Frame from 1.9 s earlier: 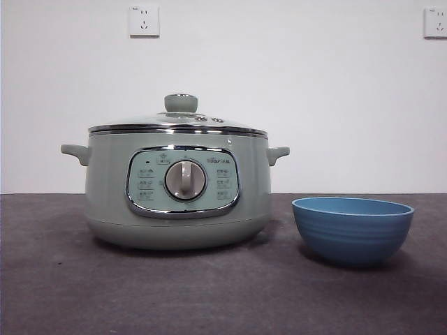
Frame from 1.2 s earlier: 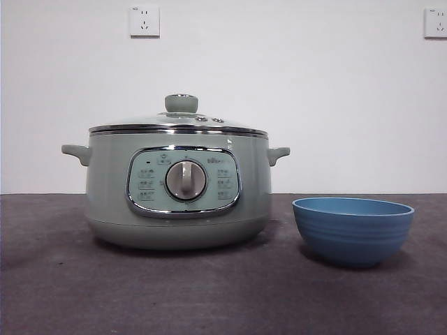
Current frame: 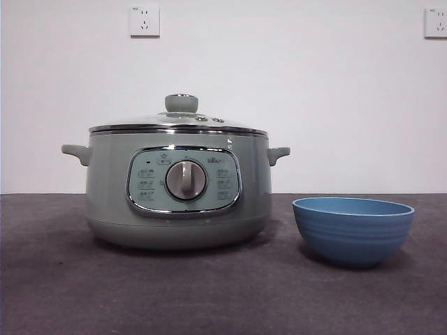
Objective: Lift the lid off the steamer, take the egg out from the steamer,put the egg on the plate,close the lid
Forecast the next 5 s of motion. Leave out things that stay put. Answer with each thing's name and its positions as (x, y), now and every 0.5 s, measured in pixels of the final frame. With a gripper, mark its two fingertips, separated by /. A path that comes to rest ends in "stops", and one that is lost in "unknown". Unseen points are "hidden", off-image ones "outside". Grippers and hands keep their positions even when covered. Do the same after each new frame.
glass lid with knob: (178, 118) (178, 118) (178, 118) (178, 118) (178, 118) (178, 118) (178, 118) (174, 103) (153, 39) (141, 3) hidden
left gripper: outside outside outside (143, 50)/(186, 25) (165, 92)/(208, 77) (163, 107)/(207, 97) (167, 112)/(199, 107) (168, 112)/(195, 110) outside outside outside

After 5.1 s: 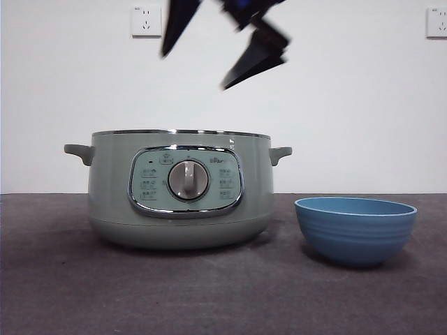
brown egg: hidden hidden hidden hidden (243, 61) (342, 55) (350, 179) hidden hidden hidden hidden
right gripper: (163, 56)/(223, 88) (149, 147)/(205, 154) (156, 171)/(200, 176) (170, 155)/(198, 158) (224, 65)/(258, 68) (320, 62)/(357, 59) (327, 193)/(363, 190) (330, 247)/(364, 245) (325, 212)/(366, 215) (339, 34)/(380, 50) outside

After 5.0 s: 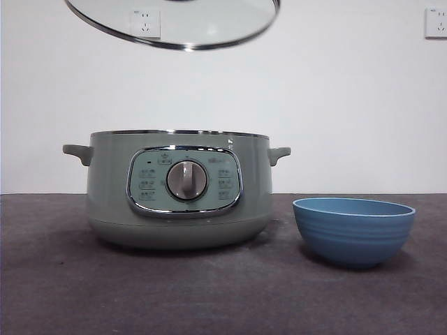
glass lid with knob: (172, 10) (185, 63) (185, 97) (184, 114) (186, 114) (177, 118) stops
left gripper: outside (173, 41)/(206, 42) (177, 75)/(206, 76) (175, 101)/(202, 100) (175, 106)/(203, 105) (168, 111)/(194, 109) (166, 112)/(192, 110) (157, 114)/(194, 112) (145, 72)/(184, 61) outside outside

